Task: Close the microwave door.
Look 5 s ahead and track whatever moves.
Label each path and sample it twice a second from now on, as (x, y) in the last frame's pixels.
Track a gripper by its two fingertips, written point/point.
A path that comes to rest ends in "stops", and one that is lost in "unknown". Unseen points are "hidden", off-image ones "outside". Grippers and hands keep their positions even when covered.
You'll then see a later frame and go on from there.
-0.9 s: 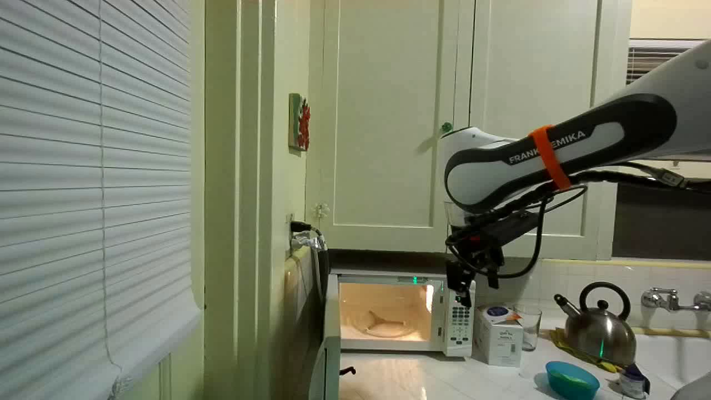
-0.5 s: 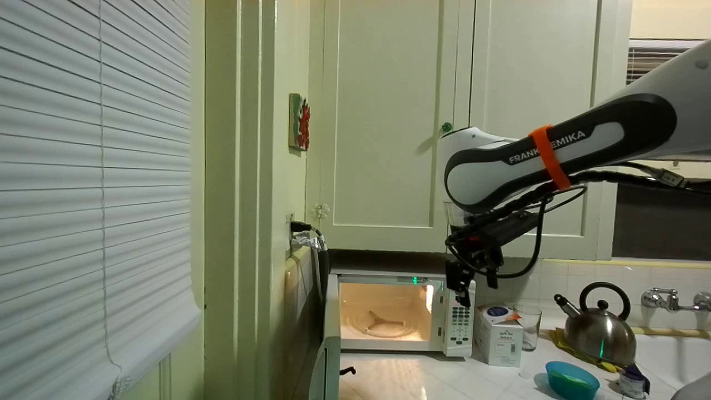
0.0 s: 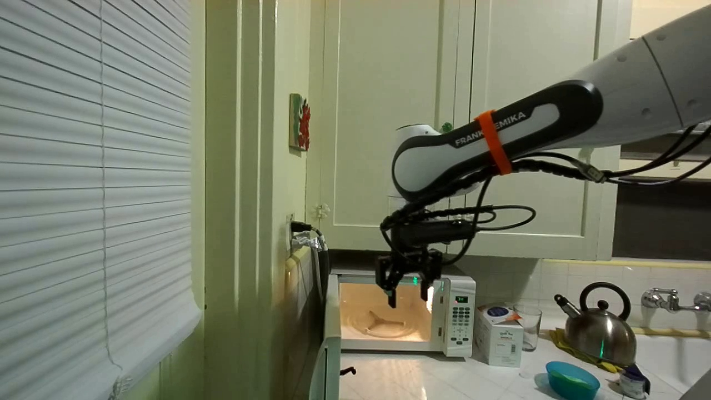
white microwave door: (330, 347) (330, 347) (330, 347) (331, 347) (336, 348) (337, 348) (338, 349) (344, 347) (361, 341) (378, 335) (388, 327)
gripper: (426, 298)/(396, 305) (353, 292)/(342, 291) (335, 294)/(335, 294) (323, 301)/(322, 301) (336, 304)/(336, 304) (341, 293)/(340, 293) (327, 310)/(326, 310) (333, 326)/(333, 326) (363, 320)/(362, 320) (409, 307)/(409, 307) (448, 302)/(447, 301)

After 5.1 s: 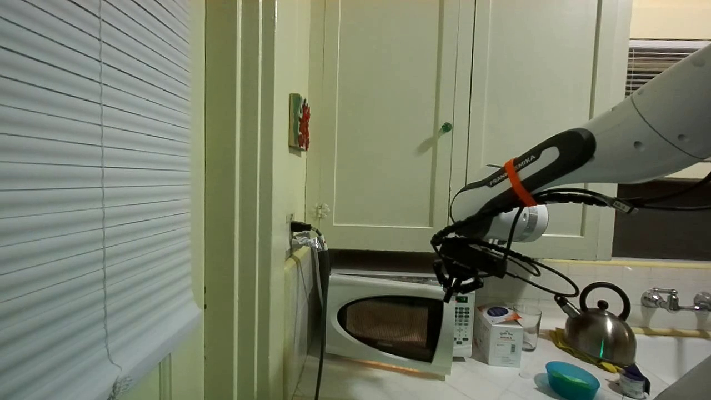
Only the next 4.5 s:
gripper: (447, 301)/(447, 301) (442, 291)/(442, 291) (442, 296)/(442, 296) (438, 288)/(438, 288) (438, 287)/(438, 287) (438, 287)/(438, 287) (436, 283)/(436, 283) (437, 286)/(437, 285) (449, 299)/(444, 297) (490, 275)/(462, 270)

